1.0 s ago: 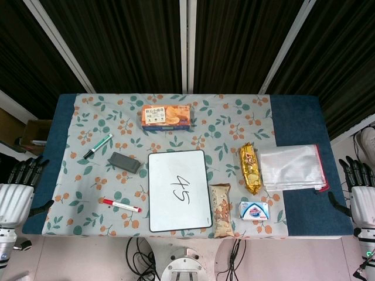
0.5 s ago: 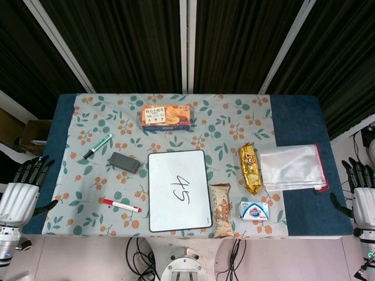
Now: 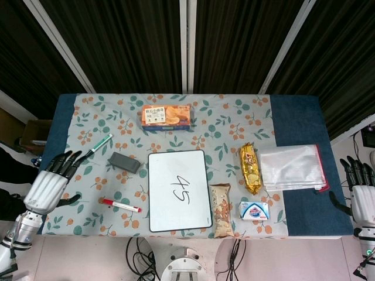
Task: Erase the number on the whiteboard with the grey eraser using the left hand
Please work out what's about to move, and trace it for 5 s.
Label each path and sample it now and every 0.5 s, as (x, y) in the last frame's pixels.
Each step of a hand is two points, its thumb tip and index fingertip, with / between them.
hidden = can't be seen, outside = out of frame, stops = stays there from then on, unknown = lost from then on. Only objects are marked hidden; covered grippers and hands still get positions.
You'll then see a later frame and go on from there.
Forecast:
grey eraser: (124, 162) (124, 162) (124, 162) (124, 162) (124, 162) (125, 162) (126, 163) (128, 163) (139, 174) (156, 198) (167, 199)
left robot hand: (80, 196)/(87, 156) (108, 181)/(122, 153) (115, 174)/(130, 149) (123, 173)/(136, 153) (124, 172)/(133, 156) (124, 171)/(132, 157) (125, 170)/(133, 157) (128, 171)/(135, 158) (137, 182)/(146, 168) (152, 207)/(165, 194) (163, 208)/(176, 195)
right robot hand: (330, 191)/(341, 159) (337, 192)/(349, 160) (334, 192)/(345, 160) (336, 191)/(346, 159) (335, 190)/(345, 159) (334, 190)/(344, 159) (334, 191)/(343, 159) (335, 191)/(344, 159) (336, 189)/(346, 157) (338, 187)/(349, 155) (340, 187)/(353, 155)

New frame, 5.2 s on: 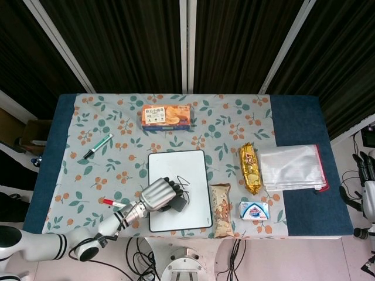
grey eraser: (172, 200) (180, 194) (182, 180) (181, 171) (184, 180) (185, 196) (178, 208) (180, 203) (183, 182) (165, 154) (131, 166)
left robot hand: (168, 208)/(180, 195) (176, 203)/(189, 190) (179, 188)/(191, 175) (179, 179)/(189, 165) (181, 188)/(192, 174) (182, 204)/(194, 190) (175, 217)/(188, 204) (177, 211)/(190, 198) (181, 190)/(192, 176) (165, 163)/(173, 147) (132, 176)/(139, 159)
right robot hand: (341, 187)/(354, 155) (347, 187)/(362, 155) (351, 187)/(367, 155) (353, 187)/(370, 155) (352, 188)/(368, 155) (349, 188)/(364, 156) (345, 188)/(359, 156) (345, 188)/(359, 156) (344, 189)/(359, 156) (340, 190)/(354, 157) (333, 190)/(345, 156)

